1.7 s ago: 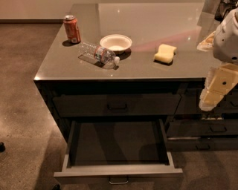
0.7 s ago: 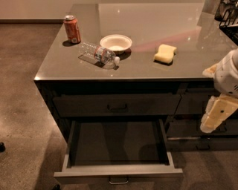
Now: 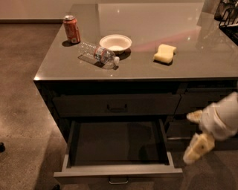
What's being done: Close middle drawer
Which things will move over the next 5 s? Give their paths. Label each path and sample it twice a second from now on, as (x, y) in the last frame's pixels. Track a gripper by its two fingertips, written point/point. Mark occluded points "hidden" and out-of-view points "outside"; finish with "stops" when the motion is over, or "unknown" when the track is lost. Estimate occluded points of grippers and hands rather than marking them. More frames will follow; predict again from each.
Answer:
robot gripper: (187, 117)/(187, 161) (193, 123)/(188, 165) (200, 129)/(189, 168) (180, 146)/(178, 189) (170, 150)/(176, 189) (164, 153)/(168, 189) (157, 156)/(161, 189) (147, 151)/(148, 189) (144, 152)/(145, 189) (142, 153)/(143, 187) (141, 152)/(142, 184)

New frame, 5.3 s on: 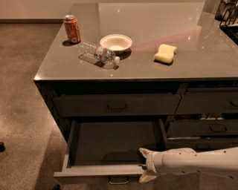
dark grey drawer with metal handle: (118, 151) (118, 150) (118, 148) (118, 145) (118, 142) (118, 139) (118, 137) stops
robot gripper: (140, 149)/(140, 181) (139, 144)/(139, 177) (138, 141)/(137, 174) (136, 137)/(134, 169) (135, 132)/(133, 164) (140, 129)/(135, 159) (144, 127)/(138, 154) (147, 132)/(141, 160) (146, 146)/(143, 168) (144, 153)/(142, 168) (142, 160)/(141, 167)

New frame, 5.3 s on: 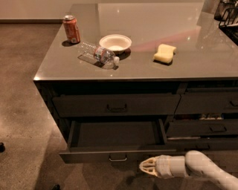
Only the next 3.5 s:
dark grey drawer with metal handle: (118, 136) (117, 135) (117, 133) (117, 130) (117, 127) (117, 124) (117, 123) (117, 121)
robot gripper: (140, 165)/(140, 167) (133, 164)/(133, 166) (129, 162)/(129, 164) (126, 158)/(126, 160) (123, 153)/(123, 155) (121, 148)/(121, 150) (120, 146)/(120, 147) (121, 144)/(121, 146)

